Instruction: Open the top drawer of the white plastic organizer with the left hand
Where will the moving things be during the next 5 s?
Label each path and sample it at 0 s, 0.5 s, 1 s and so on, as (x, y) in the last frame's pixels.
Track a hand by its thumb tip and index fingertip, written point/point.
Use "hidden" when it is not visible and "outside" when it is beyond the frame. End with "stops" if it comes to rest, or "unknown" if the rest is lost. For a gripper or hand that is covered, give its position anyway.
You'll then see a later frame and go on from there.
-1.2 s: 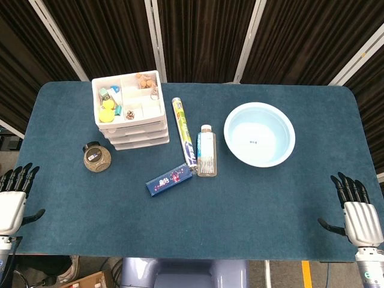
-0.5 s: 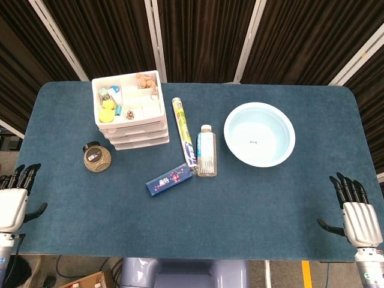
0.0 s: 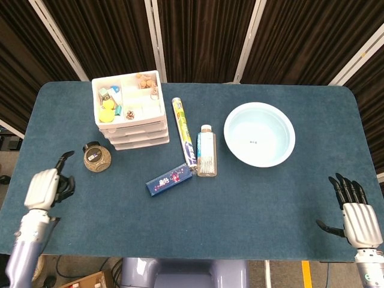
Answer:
translucent plastic drawer: (133, 114) (133, 114) (133, 114) (133, 114) (135, 114) (138, 117) (141, 123) stops
left robot hand: (72, 177)/(74, 152) (110, 164)/(110, 143) (135, 154)/(134, 135) (142, 151)/(142, 132) (152, 150)/(151, 130) (157, 152)/(156, 133) (156, 159)/(157, 139) (150, 165)/(152, 144) (143, 161)/(150, 143) (133, 154)/(141, 137) (130, 157)/(136, 140)

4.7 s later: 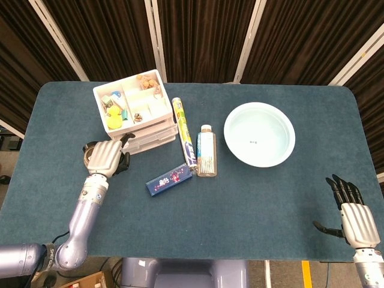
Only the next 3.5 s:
white plastic organizer: (135, 112) (135, 112) (138, 117) stops
translucent plastic drawer: (141, 125) (142, 125) (152, 133) (158, 139) (160, 140) (156, 139) stops
left robot hand: (128, 153)/(135, 136) (131, 159)/(136, 142) (145, 170)/(151, 154) (154, 176)/(161, 159) (158, 182)/(164, 160) (141, 192)/(146, 155) (118, 201)/(121, 156) (99, 208)/(100, 163)

